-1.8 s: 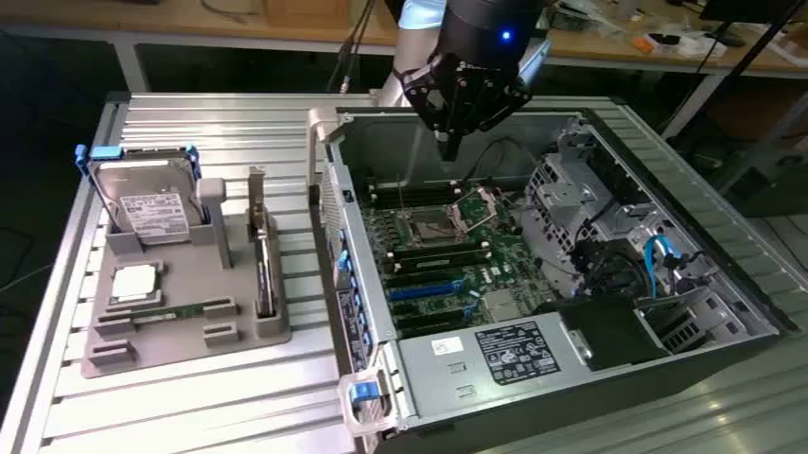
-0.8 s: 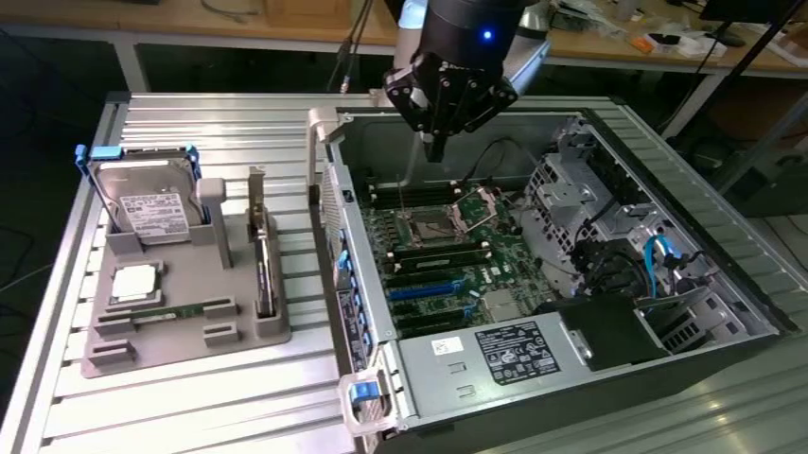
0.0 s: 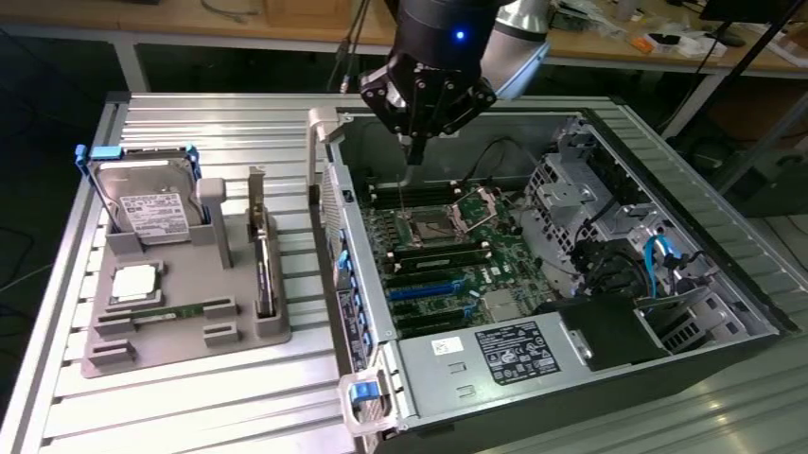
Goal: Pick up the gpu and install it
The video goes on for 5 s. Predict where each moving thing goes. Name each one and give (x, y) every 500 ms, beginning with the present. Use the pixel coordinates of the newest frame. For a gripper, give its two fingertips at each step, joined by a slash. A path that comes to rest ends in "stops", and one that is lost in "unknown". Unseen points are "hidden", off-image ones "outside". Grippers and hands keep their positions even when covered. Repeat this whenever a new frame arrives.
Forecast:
gripper: (412, 154)/(412, 154) (397, 155)/(397, 155) (377, 157)/(376, 157) (357, 159)/(357, 159) (339, 161)/(339, 161) (321, 163)/(320, 163) (304, 164)/(303, 164) (289, 166)/(288, 166) (273, 168)/(273, 168) (259, 170)/(258, 170) (250, 172)/(250, 172)

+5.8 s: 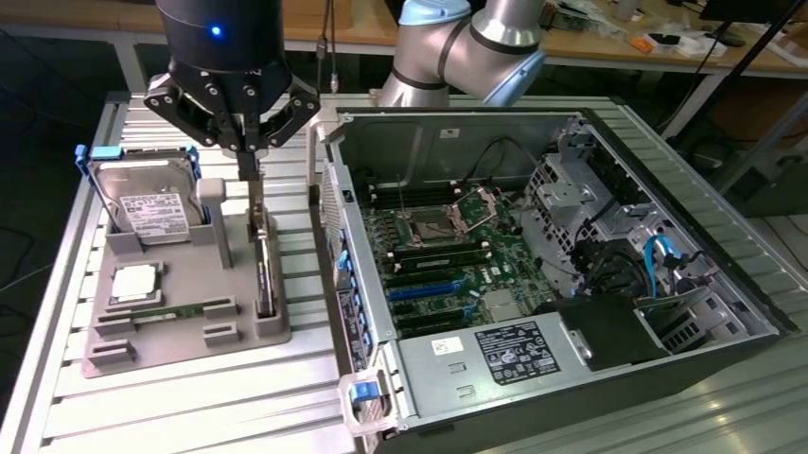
gripper: (250, 172)/(250, 172) (250, 172)/(250, 172) (268, 171)/(232, 172) (275, 169)/(224, 170) (275, 168)/(225, 171) (276, 167)/(225, 172) (276, 169)/(226, 174) (276, 175)/(227, 180) (277, 182)/(228, 187) (277, 189)/(230, 194) (278, 195)/(231, 200)

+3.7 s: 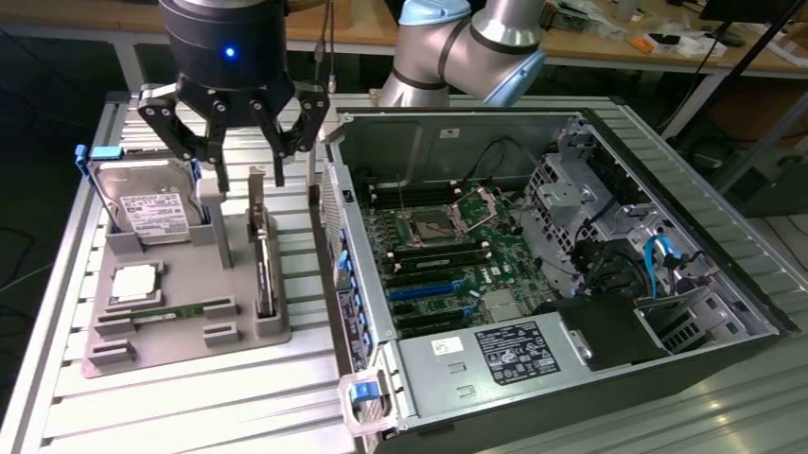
gripper: (276, 178)/(228, 183) (277, 185)/(229, 190) (278, 191)/(230, 196) (278, 197)/(232, 203) (279, 204)/(233, 210) (279, 210)/(235, 216) (280, 216)/(236, 222) (280, 222)/(237, 228) (281, 228)/(239, 234) (281, 233)/(240, 239) (282, 239)/(241, 245)

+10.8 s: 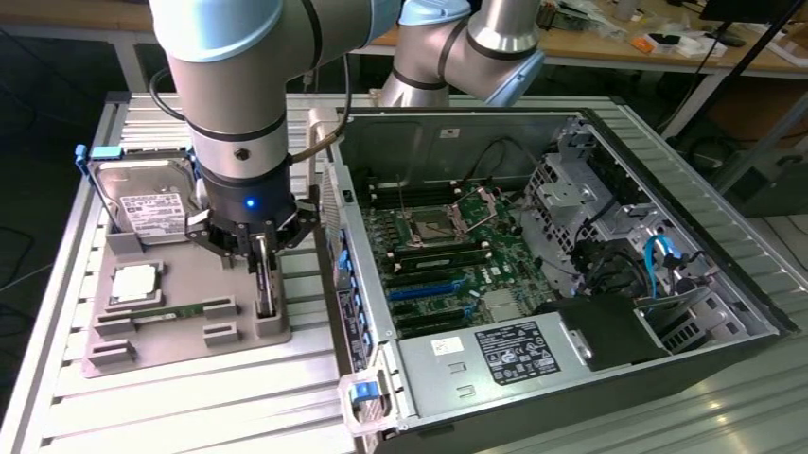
graphics card with metal bracket: (263, 256) (263, 256) (263, 255) (263, 254) (262, 251) (261, 247) (261, 243) (260, 239) stops
gripper: (272, 259)/(257, 262) (272, 259)/(257, 262) (272, 257)/(257, 260) (271, 256)/(257, 258) (271, 252)/(256, 254) (270, 246)/(255, 249) (270, 241)/(254, 243) (269, 237)/(253, 239) stops

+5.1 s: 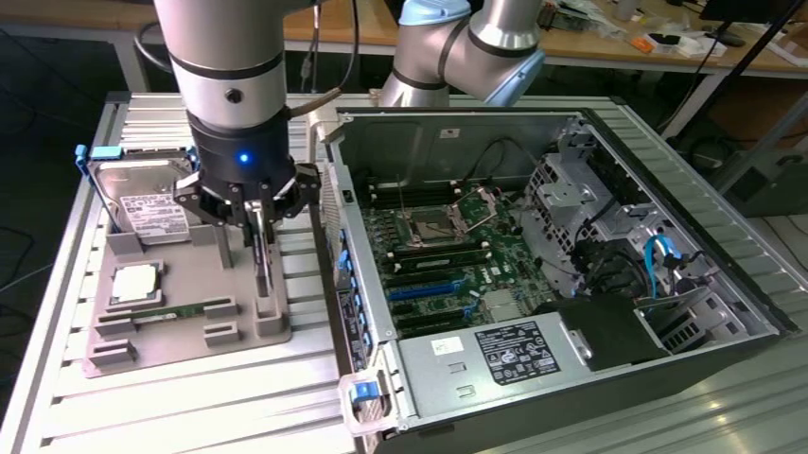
graphics card with metal bracket: (259, 235) (258, 225) (256, 216) (255, 204) (254, 193) (253, 182) (252, 170) (251, 161) (249, 150) (247, 140) (247, 140)
gripper: (268, 233)/(253, 235) (267, 224)/(251, 226) (266, 212)/(249, 214) (264, 199)/(247, 201) (263, 187)/(245, 189) (261, 175)/(243, 176) (260, 163)/(241, 165) (259, 152)/(240, 153) (257, 139)/(238, 141) stops

